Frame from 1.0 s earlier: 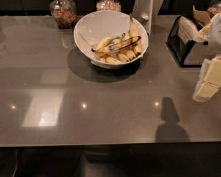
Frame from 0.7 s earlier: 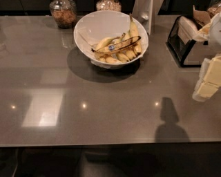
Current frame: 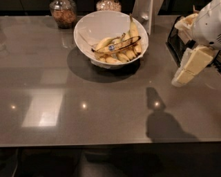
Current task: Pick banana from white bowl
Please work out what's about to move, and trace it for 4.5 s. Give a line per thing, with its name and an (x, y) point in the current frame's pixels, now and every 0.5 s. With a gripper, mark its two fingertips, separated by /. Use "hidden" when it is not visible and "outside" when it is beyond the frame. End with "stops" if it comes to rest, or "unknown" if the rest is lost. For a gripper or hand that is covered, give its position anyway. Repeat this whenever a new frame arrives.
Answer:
robot gripper: (175, 84)/(176, 26) (156, 71)/(159, 17) (142, 65)/(142, 14) (132, 61)/(127, 14) (125, 58)/(119, 16) (119, 56)/(114, 26) (116, 54)/(113, 32) (117, 55)/(114, 35) (118, 56)/(115, 37) (118, 53)/(116, 41)

